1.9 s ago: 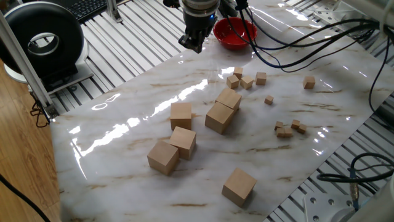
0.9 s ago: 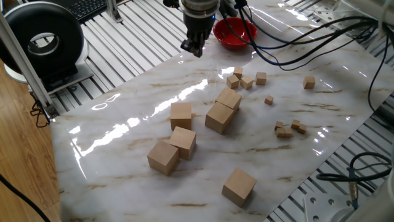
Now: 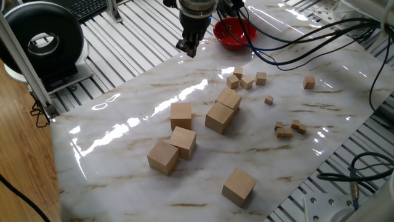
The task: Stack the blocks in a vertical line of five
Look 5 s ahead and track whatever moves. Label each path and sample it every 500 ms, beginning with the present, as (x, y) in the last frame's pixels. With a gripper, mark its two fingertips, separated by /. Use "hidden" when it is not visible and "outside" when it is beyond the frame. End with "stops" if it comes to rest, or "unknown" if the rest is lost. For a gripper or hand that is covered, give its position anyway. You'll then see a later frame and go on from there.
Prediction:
gripper: (190, 56)/(190, 56) (190, 56)/(191, 56) (190, 59)/(190, 59) (193, 65)/(193, 65) (193, 63)/(193, 63) (202, 57)/(202, 57) (215, 56)/(216, 55) (214, 64)/(214, 64) (219, 90)/(212, 81) (233, 92)/(213, 76) (234, 89)/(210, 77)

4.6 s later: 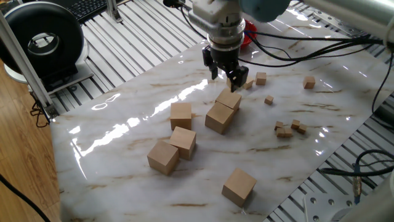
large wooden cube: (228, 102) (228, 102) (228, 102) (227, 102) (227, 102) (222, 101) (223, 97) (220, 91) (215, 84) (205, 83) (200, 81)
gripper: (234, 91)/(213, 76) (233, 89)/(209, 77) (231, 95)/(207, 83) (237, 101)/(213, 88) (234, 105)/(213, 92) (227, 104)/(219, 98) (229, 100)/(221, 94) (226, 91)/(219, 86) (219, 86)/(212, 81) (209, 85)/(203, 79) (204, 82)/(199, 77)

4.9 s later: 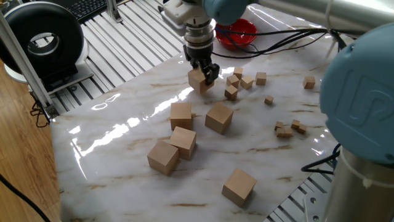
gripper: (205, 82)/(200, 77) (202, 83)/(196, 77) (200, 88)/(194, 81) (202, 87)/(195, 80) (207, 89)/(194, 76) (210, 89)/(193, 74) (217, 83)/(199, 69) (228, 78)/(208, 64) (226, 89)/(207, 73) (215, 107)/(196, 90) (217, 109)/(194, 93)

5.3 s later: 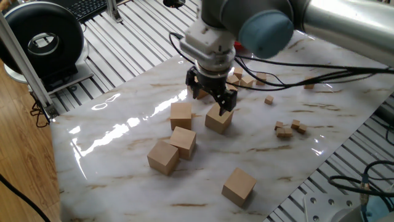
gripper: (220, 113)/(196, 97) (224, 118)/(201, 103) (224, 123)/(201, 107) (226, 121)/(204, 104) (226, 120)/(204, 103) (227, 118)/(205, 101) (227, 119)/(206, 101) (226, 126)/(207, 107) (221, 124)/(211, 114) (222, 122)/(214, 113) (223, 121)/(215, 111)

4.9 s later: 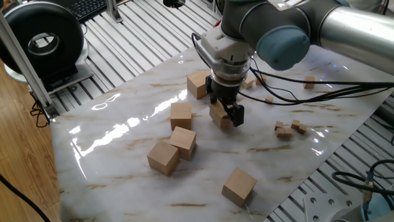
large wooden cube: (222, 113) (223, 108) (223, 94) (223, 83) (218, 76) (210, 71) (203, 69) (197, 69) (194, 70) (196, 72) (198, 72)
gripper: (223, 122)/(215, 112) (224, 118)/(215, 106) (223, 104)/(215, 93) (224, 91)/(216, 81) (218, 84)/(210, 75) (209, 78)/(202, 70) (203, 74)/(196, 67) (197, 75)/(189, 67) (194, 75)/(186, 68) (196, 78)/(188, 71) (197, 79)/(190, 72)

